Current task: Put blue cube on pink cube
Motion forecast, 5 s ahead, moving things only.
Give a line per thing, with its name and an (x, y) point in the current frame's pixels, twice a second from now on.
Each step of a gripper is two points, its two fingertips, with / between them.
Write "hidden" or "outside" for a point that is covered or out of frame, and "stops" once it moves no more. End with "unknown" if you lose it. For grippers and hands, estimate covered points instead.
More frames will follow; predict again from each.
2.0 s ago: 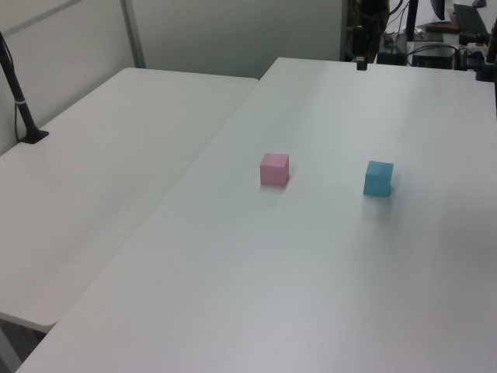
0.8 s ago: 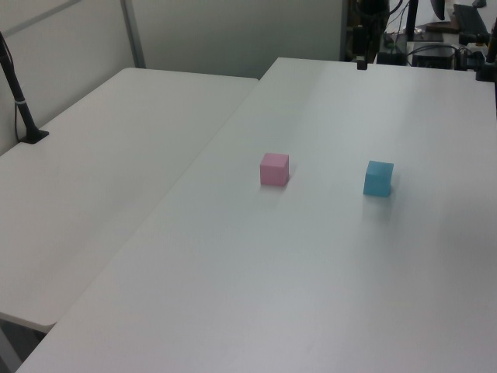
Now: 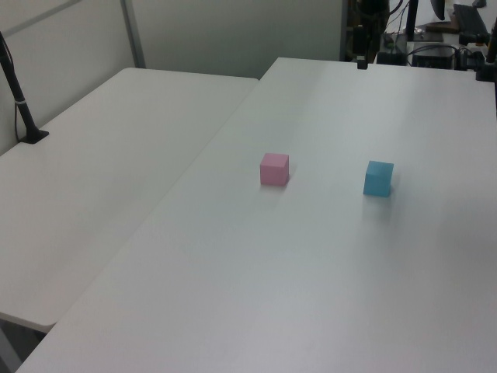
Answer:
gripper: (374, 52)/(363, 69) (374, 52)/(363, 69) (374, 52)/(363, 69) (374, 53)/(363, 70) (374, 54)/(363, 72) (375, 59)/(364, 77) (375, 62)/(364, 80) (380, 72)/(371, 90) (398, 113)/(393, 133) (390, 138)/(386, 159) (379, 161)/(375, 182)

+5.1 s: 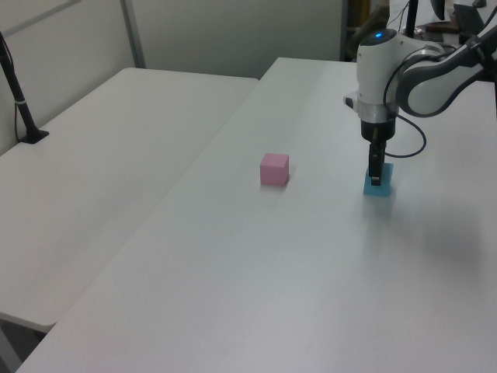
blue cube: (378, 179) (379, 180) (378, 141) (365, 101) (324, 103) (284, 120) (275, 132) (271, 154) (269, 153) (270, 148) (275, 151)
gripper: (379, 165)/(376, 185) (383, 175)/(382, 189) (383, 150)/(382, 164) (379, 93)/(376, 105) (329, 92)/(324, 103) (288, 118)/(281, 129) (285, 126)/(278, 137) (278, 149)/(271, 161) (279, 149)/(272, 162) (281, 144)/(274, 156) (287, 146)/(280, 160)

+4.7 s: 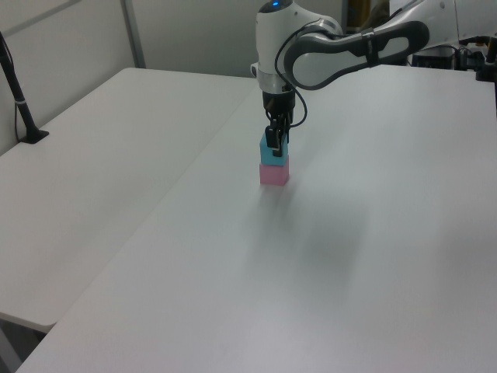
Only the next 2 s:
gripper: (285, 144)/(278, 156) (290, 142)/(280, 162) (290, 123)/(276, 141) (352, 61)/(336, 77) (371, 56)/(356, 73)

